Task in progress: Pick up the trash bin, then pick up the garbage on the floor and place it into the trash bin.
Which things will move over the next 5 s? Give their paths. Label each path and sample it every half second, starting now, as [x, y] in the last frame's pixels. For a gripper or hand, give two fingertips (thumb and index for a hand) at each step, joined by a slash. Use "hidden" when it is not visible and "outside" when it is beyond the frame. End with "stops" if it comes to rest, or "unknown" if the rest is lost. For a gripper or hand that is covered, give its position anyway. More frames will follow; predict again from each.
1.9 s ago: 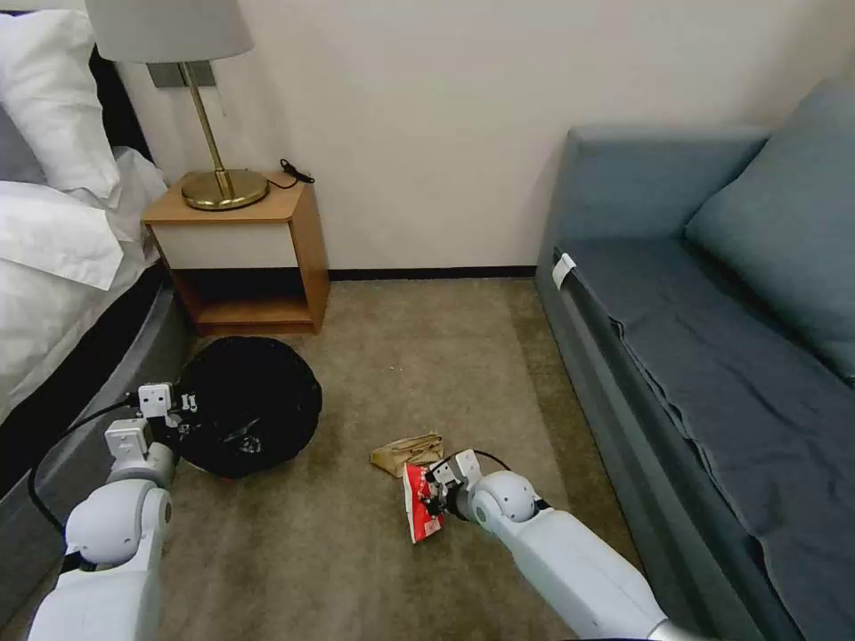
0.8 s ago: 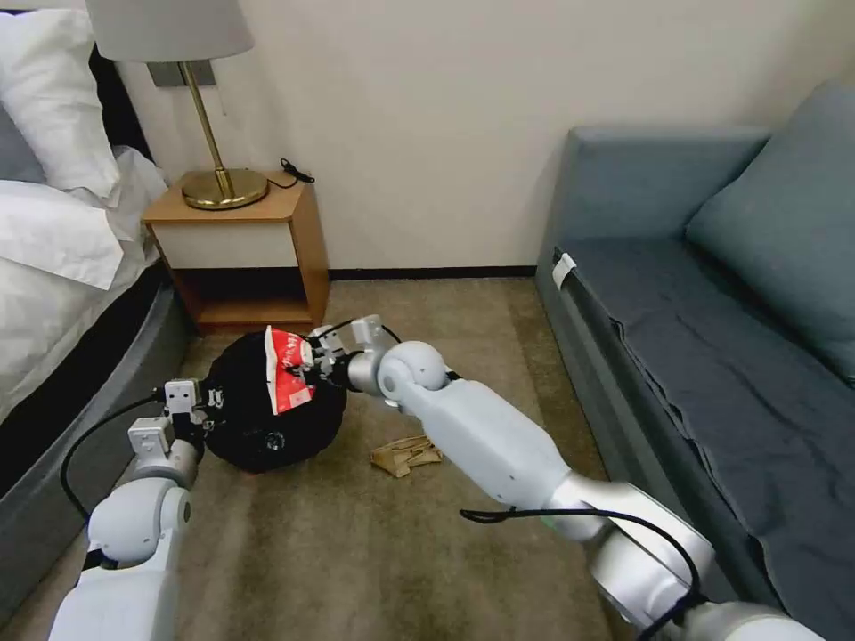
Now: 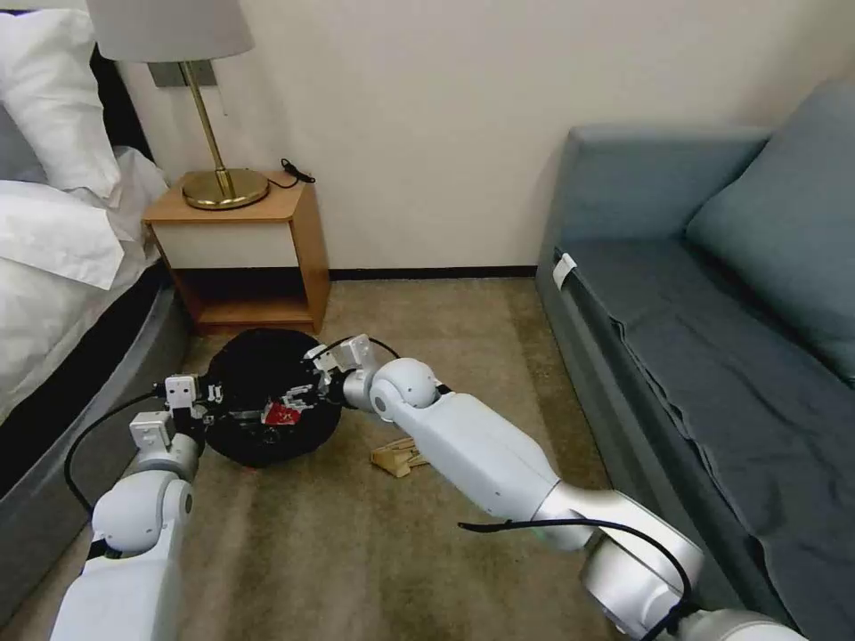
trash bin with black liner: [270, 398] [248, 397] [247, 395] [250, 396] [254, 394] [256, 395] [258, 397] [261, 394] [262, 395] [263, 399] [266, 404]
red and white snack wrapper: [282, 414] [258, 413] [256, 413] [260, 412] [264, 411] [266, 411] [267, 413] [270, 410] [272, 411] [271, 415] [272, 422]
crumpled brown paper bag: [407, 454] [407, 454] [407, 454] [407, 454] [406, 456] [405, 459] [406, 462] [393, 430] [325, 363] [244, 374] [267, 406]
left robot hand: [224, 391]/[216, 409] [200, 390]/[194, 407] [199, 389]/[192, 406] [202, 390]/[195, 407] [205, 390]/[199, 407] [207, 391]/[201, 408] [208, 393]/[202, 410] [212, 390]/[205, 407] [214, 389]/[206, 407] [216, 394]/[208, 411] [222, 398]/[214, 416]
right robot hand: [285, 387]/[282, 399] [357, 402]/[366, 407] [383, 437]/[391, 445] [391, 465]/[402, 473] [396, 470]/[405, 479] [398, 465]/[407, 476] [401, 462]/[410, 471] [394, 429]/[401, 439] [332, 366]/[336, 377] [253, 376]/[266, 390] [265, 398]/[278, 409]
robot's left gripper: [213, 374]/[217, 374] [188, 374]/[192, 373] [186, 374]/[189, 373] [188, 374]/[192, 374] [194, 374]/[197, 374] [195, 376]/[198, 375] [195, 376]/[199, 375] [198, 371]/[201, 370] [200, 372]/[204, 372] [206, 377]/[210, 376] [211, 383]/[215, 383]
robot's right gripper: [310, 380]/[277, 398] [386, 373]/[356, 402] [410, 406]/[385, 437] [414, 436]/[392, 470] [417, 444]/[397, 476] [410, 457]/[401, 473] [410, 465]/[409, 465] [401, 429]/[401, 430] [341, 359]/[340, 360] [255, 382]/[255, 382] [287, 389]/[273, 402]

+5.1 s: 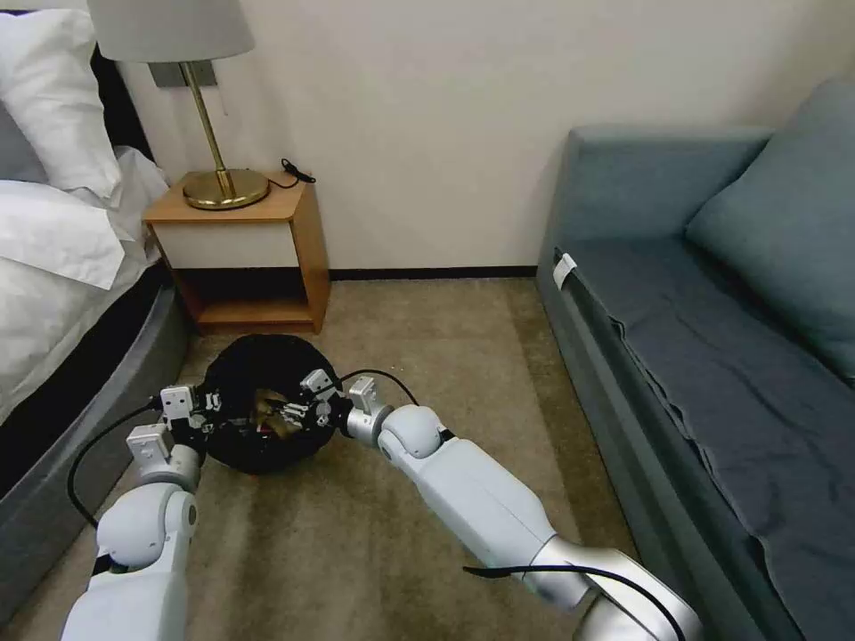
trash bin with black liner: [267, 405] [265, 407] [266, 402] [257, 412] [252, 419] stops
left robot hand: [223, 399]/[215, 417] [219, 403]/[211, 421] [212, 403]/[207, 419] [203, 420]/[195, 424] [200, 428]/[190, 424] [197, 422]/[194, 423] [198, 403]/[207, 412] [242, 378]/[255, 385] [284, 367]/[297, 377] [292, 361]/[303, 375] [300, 356]/[309, 373]
right robot hand: [267, 402]/[281, 413] [259, 407]/[269, 418] [325, 370]/[331, 379] [362, 367]/[371, 380] [381, 366]/[391, 382] [376, 367]/[387, 383] [385, 359]/[394, 375] [413, 350]/[419, 367] [437, 349]/[442, 366] stops
robot's left gripper: [211, 383]/[215, 382] [206, 387]/[209, 386] [200, 388]/[203, 387] [177, 405]/[180, 404] [193, 421]/[195, 418] [174, 433]/[199, 411] [126, 414]/[188, 395] [185, 370]/[243, 363] [252, 359]/[304, 358] stops
robot's right gripper: [287, 387]/[269, 403] [294, 370]/[255, 404] [359, 343]/[320, 363] [415, 346]/[377, 358] [418, 356]/[381, 370] [417, 357]/[380, 371] [420, 354]/[382, 361] [450, 352]/[414, 349] [476, 362]/[442, 353] stops

